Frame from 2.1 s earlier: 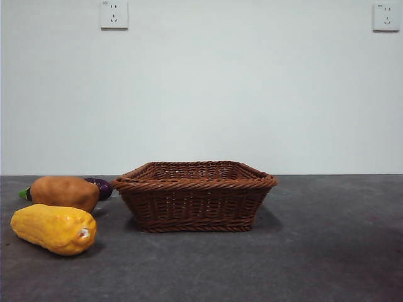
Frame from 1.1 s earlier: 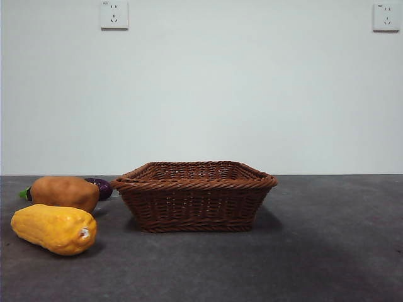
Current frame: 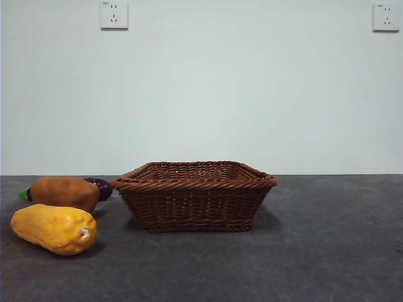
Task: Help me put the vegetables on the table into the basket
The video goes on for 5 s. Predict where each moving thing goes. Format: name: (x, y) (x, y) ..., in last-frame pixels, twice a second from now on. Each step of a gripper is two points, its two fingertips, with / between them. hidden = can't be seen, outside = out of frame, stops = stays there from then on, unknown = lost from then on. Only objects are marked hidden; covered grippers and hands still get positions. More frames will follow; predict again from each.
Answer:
brown wicker basket: (194, 196) (194, 196) (194, 196) (194, 196) (194, 196) (206, 177) (238, 112) (277, 18) (299, 2) (304, 3) (310, 23)
yellow papaya: (54, 229) (54, 229) (54, 229) (54, 229) (54, 229) (54, 229) (54, 229) (54, 229) (55, 229) (63, 221) (76, 187)
left gripper: outside outside outside outside outside outside (0, 73)/(49, 62) (1, 181)/(87, 167) (11, 234)/(104, 221) (29, 230)/(101, 222) (72, 174)/(110, 184)
right gripper: outside outside (357, 37)/(398, 60) (233, 123)/(280, 143) (228, 166)/(264, 177) (242, 156)/(256, 158) (247, 125)/(256, 125) outside outside outside outside

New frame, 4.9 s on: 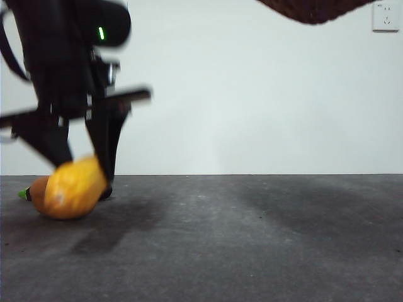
brown wicker basket: (314, 5) (297, 93) (224, 143) (220, 147) (222, 144) (248, 130) (271, 83) (273, 70) (271, 87) (269, 129) (229, 138)
yellow papaya: (76, 187) hidden (179, 44) (238, 110) (240, 132) (265, 119) (294, 70) (308, 57) (305, 74) (293, 115) (249, 126)
brown potato: (65, 198) (65, 198) (65, 198) (65, 198) (65, 198) (65, 198) (65, 198) (64, 198) (70, 163) (84, 80) (139, 27)
left gripper: (72, 174)/(110, 184) outside (166, 42)/(210, 30) (222, 117)/(263, 104) (181, 118)/(248, 81) (46, 86)/(105, 54) (19, 172)/(84, 149) (30, 206)/(92, 179) (41, 180)/(96, 154) (66, 93)/(109, 69) (126, 40)/(169, 11)
right gripper: outside (317, 67)/(327, 67) (264, 113)/(274, 114) (264, 117)/(273, 117) (261, 116)/(272, 116) (277, 100)/(287, 100) (296, 49)/(306, 49) (301, 34)/(311, 34) (298, 50)/(309, 51) (292, 90)/(303, 91) (262, 106)/(273, 107)

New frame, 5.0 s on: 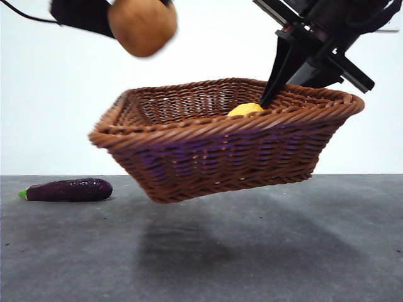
brown wicker basket: (226, 138) (221, 148) (220, 149) (223, 107) (267, 24) (293, 19) (291, 23) (293, 29) (295, 77) (269, 143) (253, 122)
yellow papaya: (246, 125) (232, 130) (230, 131) (243, 92) (264, 9) hidden hidden hidden (327, 60) (274, 130) (267, 109)
brown potato: (142, 25) (162, 125) (160, 128) (153, 113) hidden hidden hidden hidden (255, 55) (201, 129) hidden
purple eggplant: (67, 190) (67, 190) (67, 190) (67, 190) (67, 190) (67, 190) (66, 190) (59, 192) (65, 135) (47, 1) hidden
left gripper: (129, 39)/(173, 9) (140, 135)/(193, 113) (135, 137)/(196, 100) outside (80, 58)/(93, 58) (89, 146)/(94, 150) (87, 179)/(90, 186) (85, 191)/(87, 197) (95, 130)/(100, 136) outside (213, 88)/(224, 92)
right gripper: (260, 106)/(271, 107) (254, 106)/(264, 106) (252, 106)/(263, 106) (251, 94)/(263, 94) outside outside outside outside (327, 31)/(339, 33) (283, 104)/(294, 104) (282, 88)/(294, 89)

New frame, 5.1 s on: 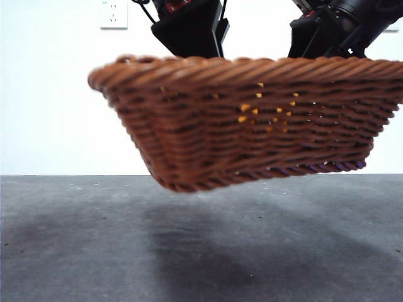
brown wicker basket: (249, 118) (252, 131) (245, 129) (305, 159) (334, 186) (334, 192) (332, 199) stops
yellow papaya: (266, 104) (265, 106) (251, 103) (309, 147) (345, 183) (347, 188) stops
brown potato: hidden (183, 106) (172, 103) (249, 150) (291, 183) (295, 185) (295, 188) stops
purple eggplant: hidden hidden hidden (271, 134) (305, 166) (308, 173) (309, 182) stops
left gripper: (213, 88)/(224, 92) (197, 82)/(210, 87) outside outside outside outside outside outside outside outside outside
right gripper: (282, 85)/(293, 86) (277, 89)/(289, 90) (273, 88)/(284, 89) (328, 127)/(338, 129) (356, 164)/(365, 166) (357, 174)/(366, 175) (355, 181)/(364, 182) (346, 176)/(390, 184) outside outside outside

